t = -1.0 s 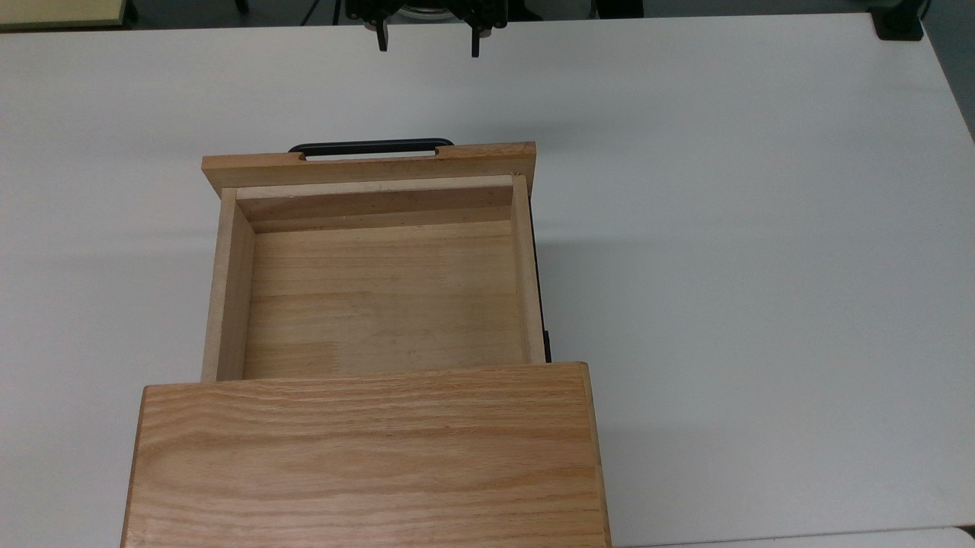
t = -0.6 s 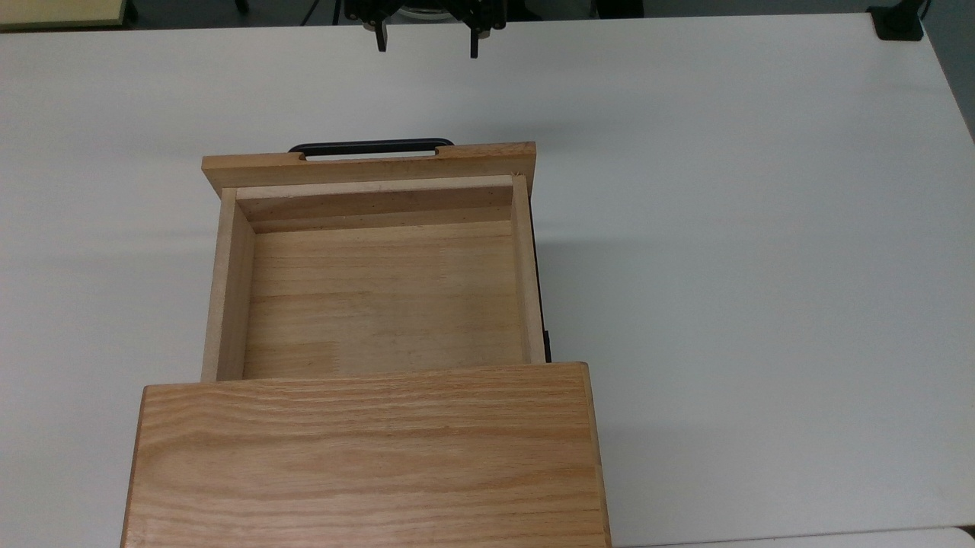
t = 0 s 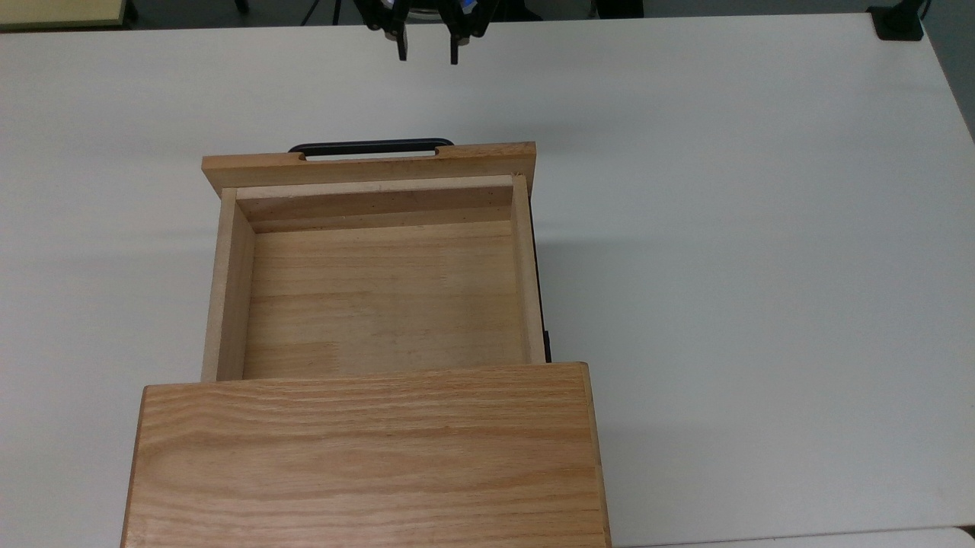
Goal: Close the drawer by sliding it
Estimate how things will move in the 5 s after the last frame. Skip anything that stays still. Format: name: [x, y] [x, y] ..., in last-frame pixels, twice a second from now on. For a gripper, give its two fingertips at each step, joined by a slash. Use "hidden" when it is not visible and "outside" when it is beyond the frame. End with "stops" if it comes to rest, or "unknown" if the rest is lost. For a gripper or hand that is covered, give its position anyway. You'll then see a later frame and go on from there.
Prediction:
wooden drawer with black handle: [376, 274] [376, 274] [376, 274] [376, 274] [375, 315] [373, 393] [370, 475] [370, 501] stops
gripper: [408, 58]/[453, 61] [421, 69]/[424, 69] [408, 104]/[409, 104] [399, 154]/[399, 154] [381, 202]/[381, 202] [380, 286]/[380, 286] [376, 359]/[377, 359] [373, 371]/[374, 371] [373, 373]/[374, 373] [386, 347]/[386, 347] [395, 201]/[395, 201]

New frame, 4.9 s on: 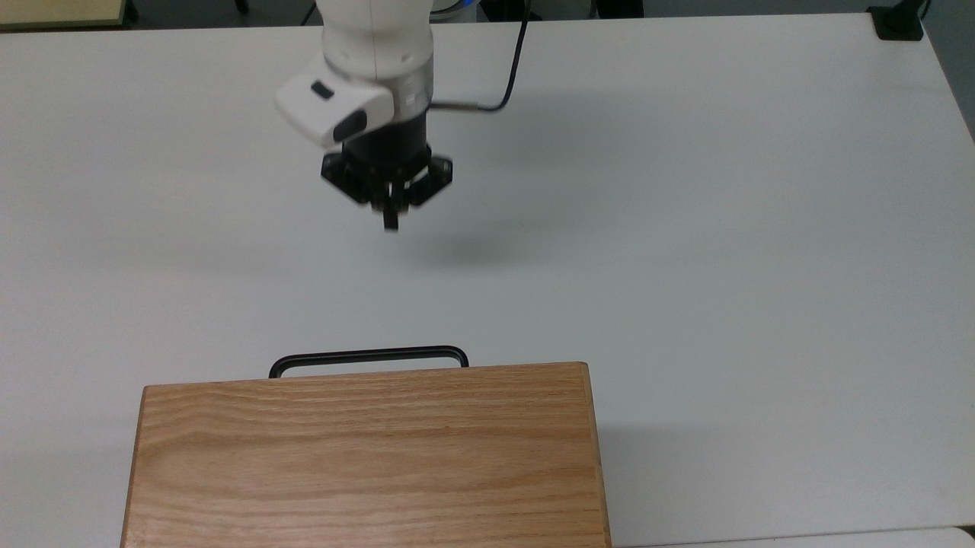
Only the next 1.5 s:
gripper: [393, 226]/[393, 226] [394, 94]/[394, 94] [372, 49]/[405, 51] [350, 41]/[433, 45]

